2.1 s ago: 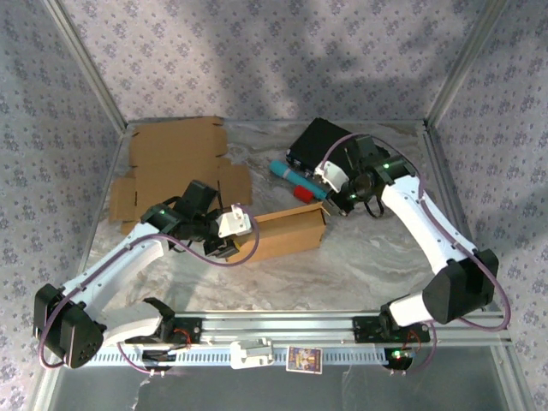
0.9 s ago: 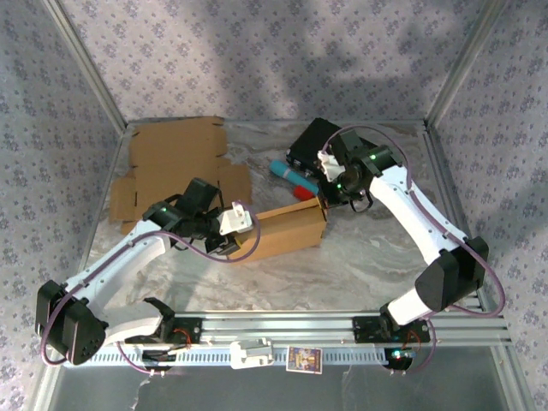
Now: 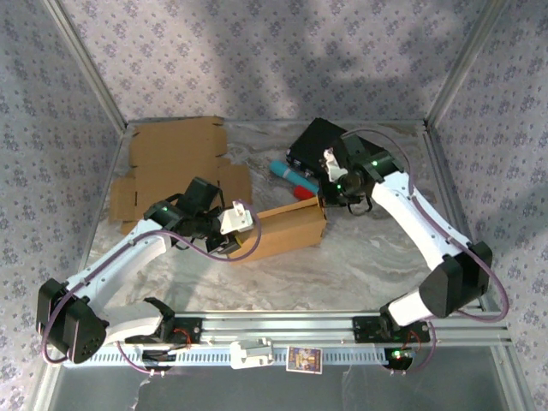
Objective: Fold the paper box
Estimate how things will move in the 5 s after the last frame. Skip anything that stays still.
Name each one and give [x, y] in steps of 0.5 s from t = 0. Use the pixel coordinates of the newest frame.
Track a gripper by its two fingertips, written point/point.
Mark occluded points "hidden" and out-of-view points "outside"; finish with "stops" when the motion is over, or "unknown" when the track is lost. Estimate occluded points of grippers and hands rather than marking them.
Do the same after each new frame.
robot's left gripper: [236, 230]/[239, 243] [236, 228]/[240, 241] [230, 217]/[240, 239] [215, 216]/[229, 228] [205, 224]/[216, 231] [212, 225]/[216, 228] [215, 223]/[215, 223] [218, 223]/[218, 223] [221, 223]/[221, 223] stops

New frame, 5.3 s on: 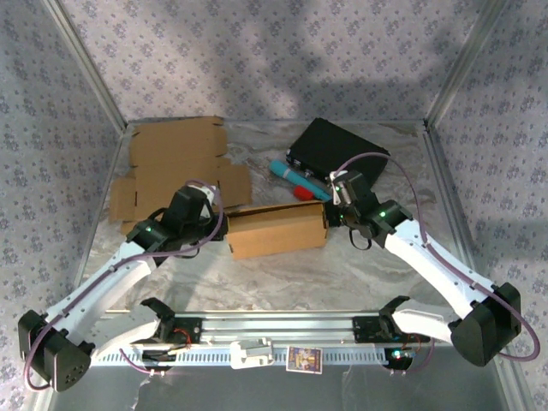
folded brown cardboard box: [277, 229] [277, 231] [279, 233] [279, 233] [280, 234] [281, 235] [279, 235] [279, 235] [279, 235] [282, 235] [301, 237]
robot's left gripper: [226, 224]/[226, 224] [227, 228]/[227, 228] [227, 227]/[227, 227] [227, 227]/[227, 227] [227, 227]/[227, 227] [216, 234]/[229, 234] [211, 231]/[223, 219] [223, 236]/[231, 225] [227, 238]/[232, 232] [230, 236]/[233, 233] [253, 230]/[257, 228]
robot's right gripper: [328, 209]/[328, 209] [329, 210]/[330, 210] [327, 212]/[340, 217] [330, 203]/[337, 227] [328, 209]/[330, 231] [328, 213]/[331, 229] [328, 214]/[331, 229] [328, 214]/[330, 229] [328, 218]/[332, 231] [330, 220]/[333, 230] [356, 224]/[359, 237]

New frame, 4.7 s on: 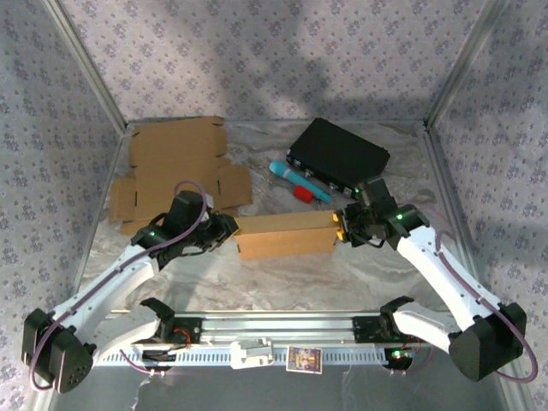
folded brown cardboard box: [286, 235] [311, 238] [312, 240] [330, 237] [349, 234] [366, 231] [363, 238] [360, 244] [365, 240] [370, 234] [370, 234]
robot's left gripper: [235, 233]/[239, 229] [258, 229]/[262, 227] [261, 229]/[264, 227] [266, 229]/[269, 228] [263, 232]/[276, 228] [252, 221]/[264, 216] [252, 220]/[263, 215] [234, 210]/[243, 203] [226, 208]/[235, 202] [200, 198]/[208, 191] [171, 198]/[176, 193]
robot's right gripper: [336, 221]/[339, 232] [359, 227]/[364, 248] [336, 223]/[340, 252] [339, 221]/[340, 245] [363, 221]/[363, 236] [389, 219]/[387, 238] [389, 244]/[389, 274] [358, 246]/[366, 273] [361, 245]/[365, 267] [374, 238]/[374, 258] [328, 208]/[342, 226]

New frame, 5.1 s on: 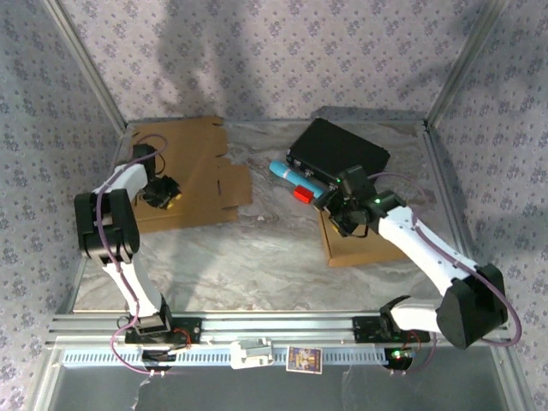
unfolded cardboard box blank: [178, 176] [207, 199] [207, 199] [207, 199] [206, 200] [204, 198] [209, 185] [216, 171] [219, 162] [212, 150] [218, 141]
robot's left gripper: [173, 203]/[178, 198] [210, 232]/[212, 228] [173, 200]/[175, 194] [174, 211]/[177, 206] [178, 222]/[181, 218] [177, 210]/[183, 204] [185, 208]/[202, 209] [191, 215]/[209, 230] [192, 208]/[197, 212] [190, 188]/[190, 188] [195, 169]/[195, 169]
robot's right gripper: [319, 207]/[333, 224] [307, 205]/[322, 220] [279, 208]/[290, 222] [273, 210]/[280, 224] [271, 207]/[275, 218] [274, 213]/[274, 214] [268, 177]/[268, 177] [282, 158]/[282, 159] [285, 160]/[285, 160] [300, 130]/[306, 149] [332, 96]/[341, 117]

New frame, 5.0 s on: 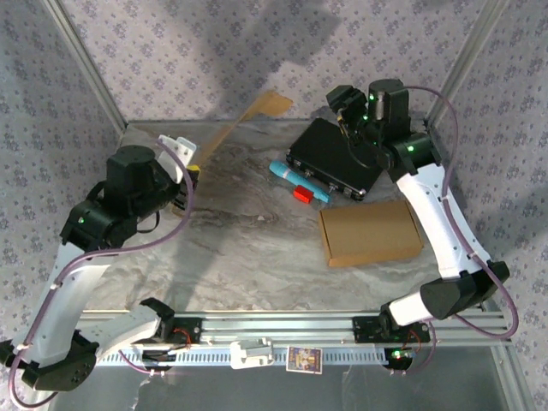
unfolded cardboard box blank: [218, 141] [218, 222] [218, 238] [214, 218] [207, 199] [207, 199] [204, 195] [201, 192] [199, 185] [200, 173] [202, 161]
robot's left gripper: [195, 168]/[196, 168] [190, 148]/[190, 148] [204, 220]/[204, 220] [205, 217]/[205, 217] [194, 190]/[194, 190] [198, 195]/[205, 192] [175, 194]/[197, 181] [194, 216]/[210, 212] [198, 222]/[219, 230] [195, 215]/[213, 227] [202, 214]/[202, 214]
robot's right gripper: [332, 97]/[341, 117] [332, 105]/[341, 123] [276, 218]/[290, 230] [265, 215]/[279, 225] [279, 202]/[290, 214] [278, 194]/[285, 205] [278, 191]/[283, 200] [274, 193]/[274, 193] [269, 173]/[269, 173] [276, 167]/[277, 168] [279, 164]/[279, 164]

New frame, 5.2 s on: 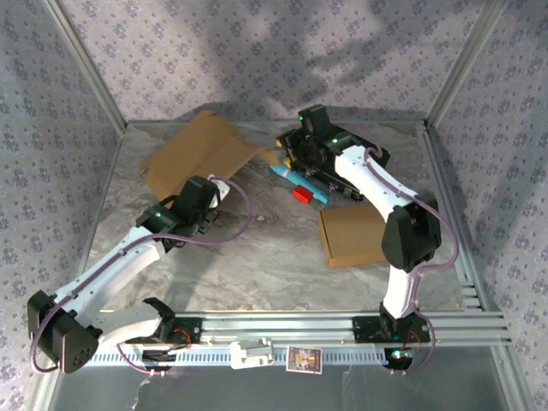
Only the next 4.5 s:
unfolded cardboard box blank: [202, 157] [249, 134] [263, 146] [257, 180] [255, 202] [258, 206] [259, 207] [257, 210] [249, 211] [242, 205]
robot's left gripper: [202, 204]/[202, 204] [213, 161]/[213, 161] [190, 164]/[190, 164] [193, 176]/[193, 176] [206, 179]/[206, 179] [212, 180]/[212, 180] [218, 178]/[218, 178] [216, 175]/[220, 180] [159, 148]/[175, 147] [166, 157]/[181, 149]
robot's right gripper: [281, 144]/[287, 158] [338, 99]/[348, 119] [356, 107]/[369, 127] [278, 142]/[291, 158] [251, 132]/[262, 147] [250, 143]/[256, 151] [253, 151]/[257, 156] stops

